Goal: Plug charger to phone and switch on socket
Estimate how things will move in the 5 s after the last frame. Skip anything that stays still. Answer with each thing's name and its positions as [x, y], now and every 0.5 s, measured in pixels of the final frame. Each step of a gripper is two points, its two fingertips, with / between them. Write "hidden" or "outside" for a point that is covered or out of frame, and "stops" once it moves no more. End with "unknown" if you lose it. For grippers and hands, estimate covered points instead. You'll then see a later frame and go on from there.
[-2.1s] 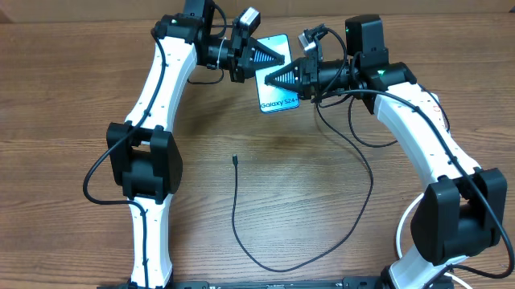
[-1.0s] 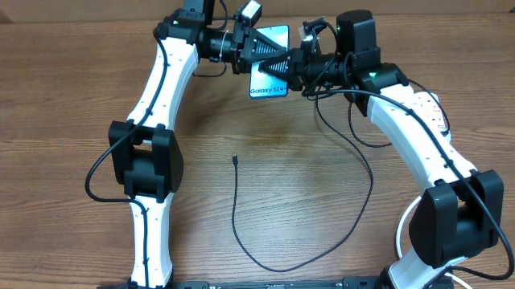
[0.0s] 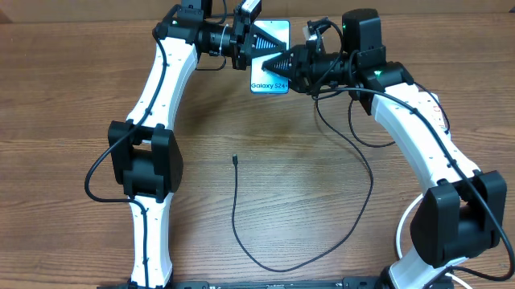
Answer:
Galaxy S24+ phone: [270, 57] [271, 57] [271, 53] [270, 52] [262, 52] [244, 65] [227, 79] [215, 82] [209, 83] [205, 82] [202, 81]
robot's left gripper: [284, 48]/[284, 48] [283, 51]/[284, 45] [282, 50]/[283, 45] [282, 47]/[282, 46] [269, 44]/[269, 44] [243, 68]/[243, 68] [231, 78]/[231, 78] [215, 81]/[215, 81] [214, 82]/[214, 82] [202, 80]/[202, 80] [202, 77]/[202, 77]
robot's right gripper: [265, 69]/[268, 73] [267, 72]/[267, 72] [267, 68]/[267, 68] [267, 69]/[268, 69] [266, 82]/[285, 101] [261, 118]/[280, 125] [239, 156]/[255, 156] [231, 170]/[241, 169] [252, 166]/[252, 166] [275, 157]/[276, 157] [263, 163]/[278, 157]

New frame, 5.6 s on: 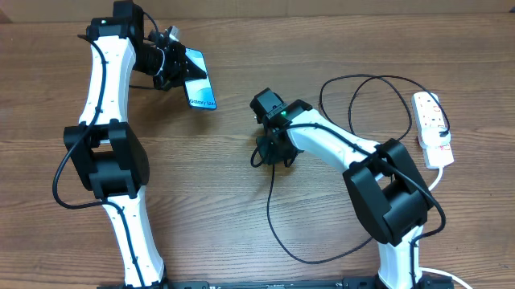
robot's left gripper: [202, 77]/[203, 77] [202, 77]/[203, 77] [202, 77]/[203, 77] [205, 76]/[205, 76] [211, 70]/[211, 70] stops
robot's right gripper: [270, 158]/[278, 155] [272, 155]/[276, 154] [275, 152]/[277, 152] [275, 153]/[275, 153] [276, 148]/[276, 148] [278, 148]/[287, 148] [281, 143]/[290, 144] [285, 144]/[286, 144] [283, 147]/[289, 148] stops

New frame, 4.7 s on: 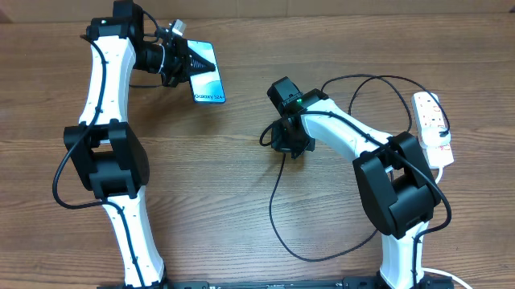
Galaxy S24+ phone: [205, 72] [205, 72] [206, 70] [211, 64] [217, 57] [223, 51] [228, 53] [228, 54] [228, 57] stops
black charger cable plug: hidden hidden hidden hidden hidden [234, 110] [230, 106] [230, 104] [230, 103] [236, 99] [235, 100]
robot's left gripper: [212, 69]/[212, 69] [212, 70]/[212, 69] [212, 69]/[212, 69] [219, 48]/[219, 48] [226, 43]/[226, 43] [233, 45]/[233, 44] [238, 47]/[238, 47] [238, 49]/[238, 49] [238, 52]/[238, 52] stops
robot's right gripper: [284, 148]/[288, 149] [284, 148]/[289, 149] [280, 149]/[280, 149] [255, 126]/[255, 126] [241, 122]/[241, 122] [237, 117]/[237, 117] [233, 113]/[233, 113] [233, 110]/[233, 110] [233, 109]/[233, 109] [238, 105]/[238, 105] [238, 105]/[238, 105]

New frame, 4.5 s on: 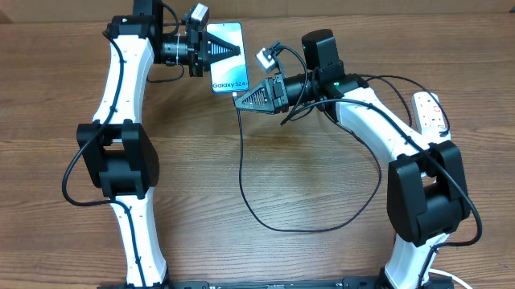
Galaxy S24+ phone: [228, 58] [228, 59] [228, 59] [228, 59] [227, 58] [227, 58] [227, 58] [227, 58] [227, 58] [227, 59] [211, 56]
black charger cable plug: [236, 99] [235, 100] [235, 100] [235, 100] [232, 99] [231, 98] [231, 98] [232, 98] [233, 98] [233, 99] [247, 109]
robot's left gripper: [238, 52]/[238, 52] [238, 53]/[238, 53] [238, 53]/[238, 53] [238, 53]/[238, 53] [238, 53]/[238, 53] [237, 52]/[237, 52] [238, 53]/[238, 53] [238, 53]/[238, 53] [238, 53]/[238, 53] [237, 53]/[237, 53] [217, 48]/[217, 47]

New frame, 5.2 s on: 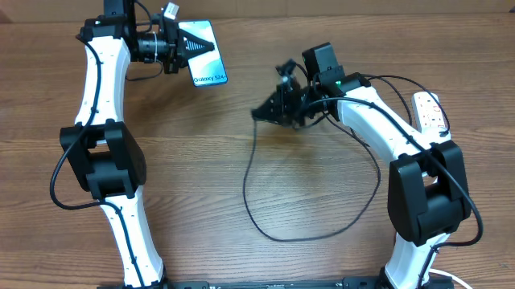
Galaxy S24+ phone: [204, 54] [205, 58] [205, 58] [205, 59] [205, 59] [205, 59] [210, 54] [215, 50] [221, 50] [227, 51] [233, 51]
black charger cable plug: [254, 114] hidden hidden hidden hidden hidden hidden [242, 109] [240, 105] [238, 100] [236, 95]
robot's left gripper: [212, 50]/[212, 50] [210, 54]/[210, 54] [211, 55]/[211, 54] [211, 55]/[211, 55] [211, 55]/[211, 55] [211, 55]/[211, 55] [213, 51]/[213, 51] [222, 43]/[222, 43] [231, 44]/[231, 44] [231, 43]/[231, 43] [242, 46]/[242, 45]
robot's right gripper: [261, 118]/[261, 118] [301, 130]/[301, 130] [306, 136]/[306, 136] [303, 141]/[309, 141] [302, 139]/[308, 139] [304, 138]/[304, 138] [278, 128]/[278, 128] [247, 113]/[247, 113] [239, 104]/[239, 104] [238, 101]/[238, 101] [237, 100]/[237, 100]

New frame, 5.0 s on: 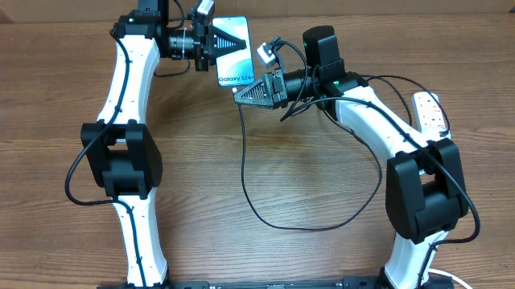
Galaxy S24+ phone: [233, 51] [231, 51] [231, 51] [231, 51] [231, 51] [231, 50] [227, 49] [222, 51] [223, 54] [219, 57] [212, 62]
robot's left gripper: [242, 46]/[242, 45] [241, 45]/[241, 45] [242, 45]/[242, 45] [241, 45]/[241, 45] [241, 45]/[241, 45] [241, 44]/[241, 44] [238, 44]/[238, 44] [233, 45]/[233, 44] [232, 47]/[232, 47] [223, 55]/[223, 55] [218, 58]/[218, 58]
robot's right gripper: [237, 100]/[237, 100] [237, 100]/[237, 100] [237, 99]/[237, 99] [237, 98]/[237, 98] [237, 97]/[237, 97] [241, 93]/[241, 93] [240, 89]/[240, 89] [232, 90]/[232, 90] [234, 92]/[234, 92] [267, 127]/[267, 127] [320, 135]/[320, 135]

